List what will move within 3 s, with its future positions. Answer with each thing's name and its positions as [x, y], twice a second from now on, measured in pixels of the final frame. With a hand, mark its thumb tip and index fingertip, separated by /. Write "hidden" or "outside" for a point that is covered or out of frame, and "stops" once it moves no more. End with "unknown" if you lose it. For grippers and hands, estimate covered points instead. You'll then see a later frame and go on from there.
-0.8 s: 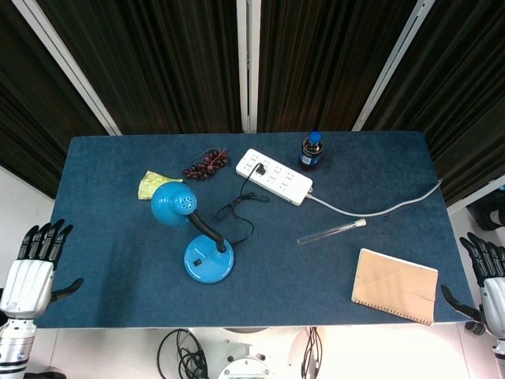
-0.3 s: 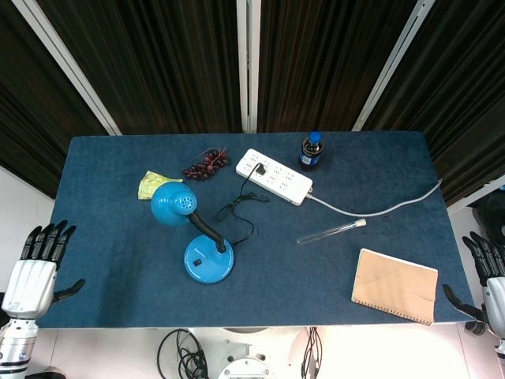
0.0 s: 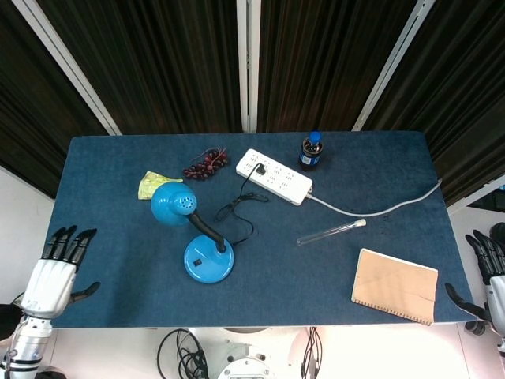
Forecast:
left robot hand: [99, 283]/[95, 230] [150, 300]/[168, 258] [174, 296]/[198, 261] [172, 292]/[196, 260] [173, 293]/[197, 261] [173, 293]/[197, 262] [129, 263]/[135, 230]

